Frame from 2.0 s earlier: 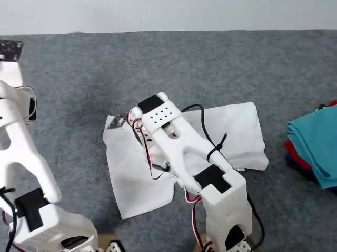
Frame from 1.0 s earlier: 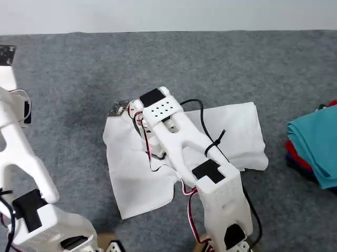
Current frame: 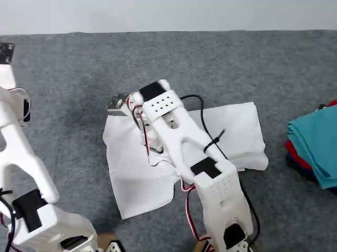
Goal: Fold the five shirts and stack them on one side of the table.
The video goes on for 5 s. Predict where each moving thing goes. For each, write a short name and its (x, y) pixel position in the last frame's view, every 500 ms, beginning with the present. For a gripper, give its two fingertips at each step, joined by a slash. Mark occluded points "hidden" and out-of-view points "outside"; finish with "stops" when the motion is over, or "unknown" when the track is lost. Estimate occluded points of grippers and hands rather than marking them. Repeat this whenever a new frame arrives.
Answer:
left gripper: (12, 110)/(18, 110) (15, 110)/(21, 110) (17, 109)/(23, 109) (19, 109)/(26, 109) (19, 109)/(26, 109) (20, 111)/(27, 111) (23, 114)/(29, 114) stops
right gripper: (166, 152)/(171, 147) (196, 152)/(202, 148) (227, 151)/(233, 149) (257, 151)/(264, 151) (257, 151)/(265, 151) (257, 151)/(265, 151) (258, 151)/(266, 151) (262, 148)/(268, 149) (266, 147)/(273, 148) (268, 151)/(275, 151) (246, 145)/(253, 145)

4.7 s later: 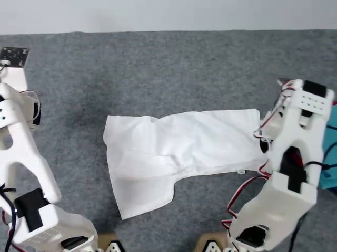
white shirt: (178, 152) (178, 152) (178, 152) (178, 152) (178, 153) (180, 152) (186, 150) stops
left gripper: (23, 113)/(29, 113) (23, 113)/(29, 113) (23, 113)/(29, 113) (23, 113)/(29, 113) (23, 113)/(29, 113) (23, 113)/(29, 113) (23, 113)/(29, 113) (18, 113)/(25, 113) (9, 114)/(15, 114) outside outside
right gripper: (269, 152)/(276, 153) (231, 141)/(238, 140) (211, 158)/(217, 155) (217, 152)/(224, 150) (228, 139)/(235, 138) (239, 128)/(246, 127) (246, 122)/(253, 122) (221, 109)/(229, 107) (209, 147)/(219, 139) (179, 186)/(180, 168) (166, 194)/(168, 180)

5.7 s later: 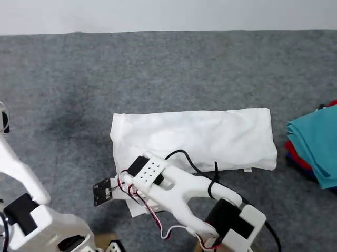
white shirt: (186, 150) (186, 151) (189, 149) (192, 146) stops
right gripper: (150, 204)/(151, 197) (148, 192)/(149, 186) (148, 173)/(149, 168) (151, 152)/(154, 148) (154, 142)/(159, 132) (155, 161)/(160, 152) (158, 167)/(163, 160) (162, 160)/(168, 155) (175, 145)/(182, 140) (213, 134)/(224, 131) (254, 132)/(270, 131)

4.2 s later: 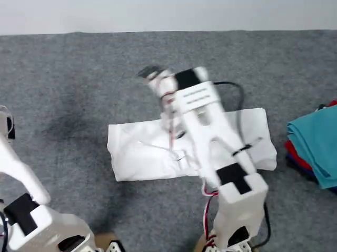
white shirt: (193, 146) (193, 146) (193, 146) (193, 146) (193, 146) (193, 146) (191, 146) (178, 146) (164, 147) (155, 147) (149, 146)
left gripper: outside outside outside (10, 131)/(17, 130) (20, 123)/(26, 123) (22, 122)/(28, 122) (22, 122)/(28, 122) (22, 122)/(28, 122) (22, 122)/(28, 122) (24, 124)/(30, 124) (24, 125)/(31, 125)
right gripper: (182, 137)/(190, 131) (233, 133)/(246, 131) (254, 132)/(270, 132) (253, 135)/(272, 135) (253, 141)/(271, 141) (255, 146)/(269, 146) (255, 145)/(261, 145) (223, 141)/(227, 140) (175, 140)/(179, 137) (139, 140)/(142, 137) (117, 139)/(120, 136)

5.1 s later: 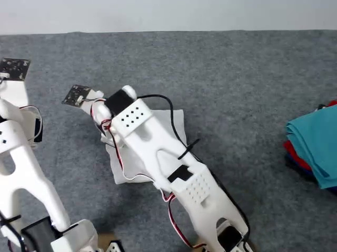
right gripper: (114, 139)/(116, 135) (109, 139)/(115, 130) (117, 139)/(124, 129) (141, 151)/(147, 143) (123, 158)/(127, 152) (122, 158)/(126, 152) (113, 175)/(117, 169) (123, 168)/(129, 162) (156, 144)/(168, 138) (168, 142)/(184, 135) (171, 148)/(183, 142)

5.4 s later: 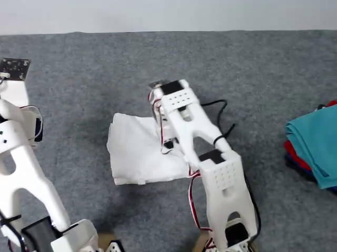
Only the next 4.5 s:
white shirt: (150, 149) (155, 134) (160, 120) (160, 120) (160, 120) (160, 120) (160, 120) (160, 120) (163, 118) (175, 108)
left gripper: (24, 125)/(31, 125) (25, 126)/(31, 126) (25, 127)/(32, 127) (27, 129)/(33, 129) (28, 131)/(34, 131) stops
right gripper: (175, 150)/(180, 148) (177, 129)/(180, 125) (180, 108)/(181, 103) (179, 97)/(187, 92) (179, 86)/(193, 81) (176, 97)/(194, 97) (171, 111)/(190, 115) (168, 119)/(183, 121) (176, 117)/(183, 119) (187, 102)/(192, 104)

